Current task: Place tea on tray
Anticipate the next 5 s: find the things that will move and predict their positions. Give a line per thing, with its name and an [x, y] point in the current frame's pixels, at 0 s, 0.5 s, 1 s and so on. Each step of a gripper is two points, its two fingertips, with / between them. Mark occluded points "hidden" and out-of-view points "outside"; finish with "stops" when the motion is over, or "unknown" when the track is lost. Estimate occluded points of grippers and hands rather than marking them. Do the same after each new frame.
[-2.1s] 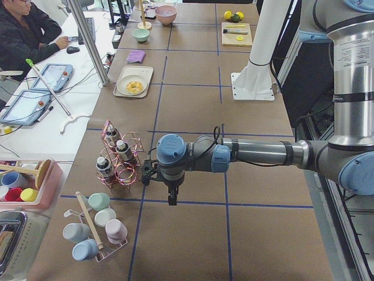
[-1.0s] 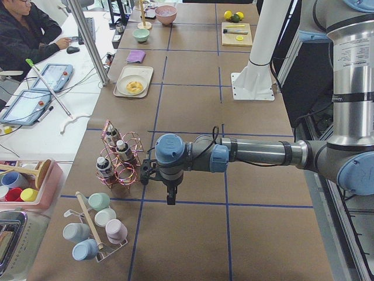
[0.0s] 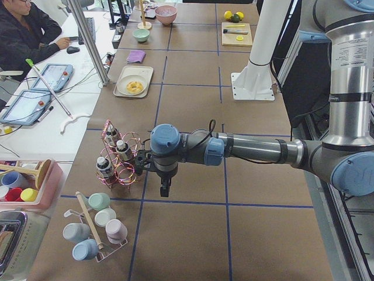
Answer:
robot's left gripper: [166, 193]/[169, 172] [151, 176]/[158, 156] [143, 162]/[149, 143] [135, 152]/[140, 135] [126, 148]/[131, 131] [125, 149]/[129, 133] [120, 150]/[125, 136] [117, 149]/[121, 136] [117, 150]/[120, 138] [117, 150]/[120, 140] [118, 147]/[120, 141]

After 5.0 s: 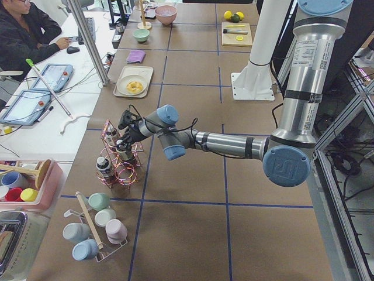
tea bottle with white cap: [126, 153] [126, 151] [126, 150] [125, 149] [125, 148] [124, 146] [123, 143] [132, 135] [143, 120] [156, 100] [166, 85]
robot's left gripper: [118, 147]/[120, 141] [120, 142]/[122, 137] [120, 140]/[122, 135] [115, 143]/[117, 138] [113, 142]/[115, 136] [114, 138]/[116, 132] [113, 135]/[115, 128] [118, 128]/[120, 122] [133, 107]/[135, 101] [143, 83]/[145, 78] [158, 68]/[161, 64]

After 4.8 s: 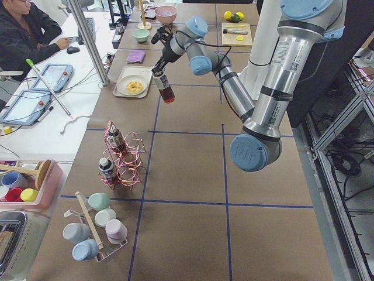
tea bottle with white cap: [164, 87] [171, 82] [177, 77] [182, 72] stops
robot's left gripper: [153, 72]/[155, 68] [168, 63]/[171, 59] [175, 61]/[178, 58] [176, 61]/[179, 58] [176, 62]/[178, 59] [176, 63]/[178, 59] [175, 63]/[179, 57] [175, 61]/[181, 51] [171, 62]/[176, 51] [156, 82]/[161, 71] [158, 109]/[163, 97]

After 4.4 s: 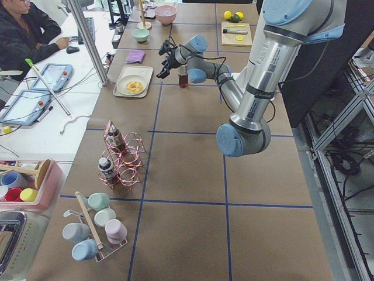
robot's left gripper: [158, 78]/[163, 66] [157, 105]/[162, 93] [162, 130]/[168, 117] [168, 149]/[175, 135] [172, 164]/[178, 148] [173, 174]/[179, 157] stops
robot's right gripper: outside outside [164, 9]/[165, 5] [169, 26]/[171, 21] [176, 42]/[177, 36] [180, 56]/[181, 48] [182, 62]/[183, 55] [182, 64]/[183, 58] stops

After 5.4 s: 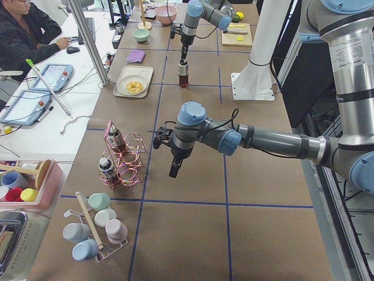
tea bottle with white cap: [183, 73] [179, 67] [171, 62] [153, 59] [136, 56] [136, 57] [137, 59] stops
robot's left gripper: [173, 176]/[179, 159] [172, 176]/[179, 159] [172, 176]/[178, 159] [172, 175]/[178, 158] [171, 175]/[177, 158] [171, 175]/[177, 158] [170, 175]/[177, 158] [170, 175]/[176, 158] [170, 175]/[176, 158] [170, 176]/[176, 159] [175, 191]/[179, 171]
robot's right gripper: [181, 63]/[182, 59] [182, 60]/[183, 57] [169, 49]/[169, 46] [144, 44]/[145, 41] [132, 45]/[134, 42] [132, 47]/[133, 44] [133, 48]/[134, 45] [134, 50]/[135, 47] [133, 50]/[135, 43] [141, 41]/[143, 35] [163, 28]/[163, 21]

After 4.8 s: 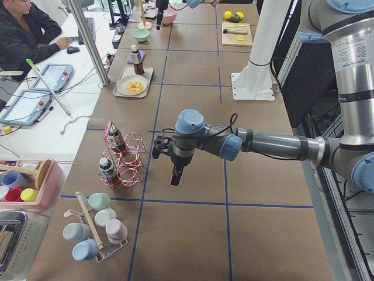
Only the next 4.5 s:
robot's left gripper: [174, 184]/[179, 165] [174, 204]/[178, 183] [178, 201]/[179, 179] [179, 204]/[181, 182] [181, 207]/[183, 185] [180, 207]/[182, 185] [179, 207]/[181, 185] [175, 207]/[178, 185] stops
robot's right gripper: [157, 31]/[158, 25] [169, 25]/[168, 18] [173, 15]/[171, 9] [180, 2]/outside outside [186, 1]/outside stops

